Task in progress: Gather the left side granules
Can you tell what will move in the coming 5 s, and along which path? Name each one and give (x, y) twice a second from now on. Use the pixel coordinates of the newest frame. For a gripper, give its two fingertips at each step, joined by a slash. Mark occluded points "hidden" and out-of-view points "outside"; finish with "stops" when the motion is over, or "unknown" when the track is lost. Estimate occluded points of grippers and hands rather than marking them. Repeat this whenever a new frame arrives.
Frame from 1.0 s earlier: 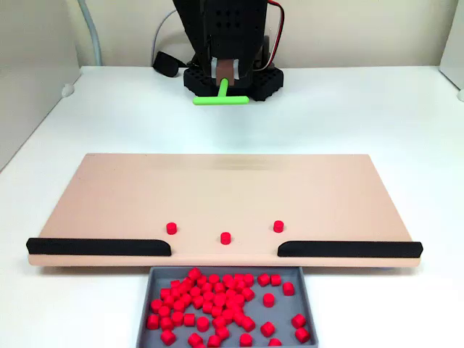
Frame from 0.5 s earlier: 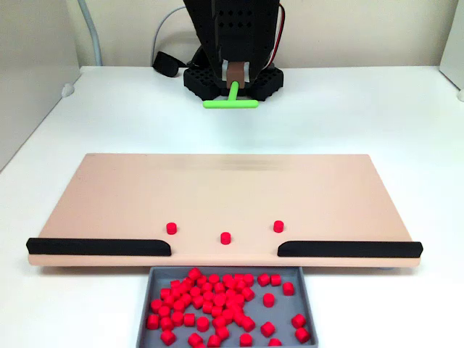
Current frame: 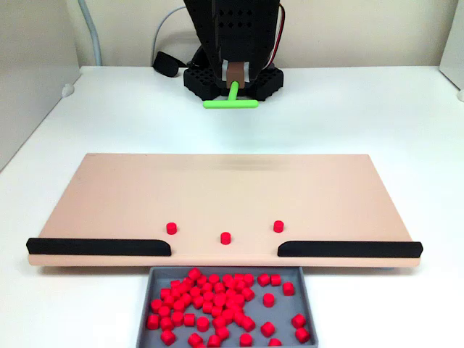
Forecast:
green T-shaped pusher with brown handle: (233, 88) (233, 90) (233, 90) (231, 90) (252, 103) (286, 121) (314, 147) (342, 168) (342, 197) (336, 213) (320, 219)
gripper: (226, 79)/(236, 79) (226, 80)/(236, 81) (226, 80)/(235, 81) (226, 80)/(235, 81) (243, 84)/(252, 85) (301, 106)/(308, 110) (337, 135)/(343, 140) (366, 152)/(370, 157) (370, 189)/(374, 196) (364, 209)/(368, 216) (337, 219)/(339, 226)

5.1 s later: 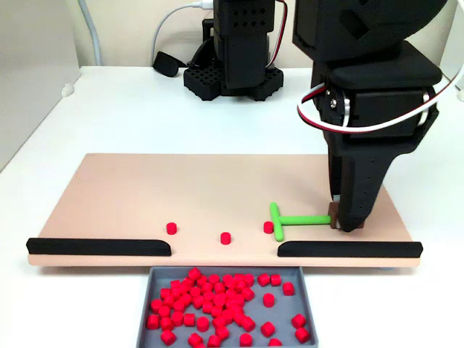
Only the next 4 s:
green T-shaped pusher with brown handle: (316, 220) (278, 226) (270, 228) (253, 169) (237, 109) (227, 74) stops
red cylindrical granule: (268, 228) (228, 231) (219, 231) stops
gripper: (330, 220)/(332, 228) (290, 227)/(291, 235) (286, 227)/(286, 235) (355, 166)/(358, 173) (278, 67)/(287, 69) (216, 66)/(227, 66) (215, 66)/(226, 66) (213, 69)/(224, 70) (220, 69)/(230, 70)

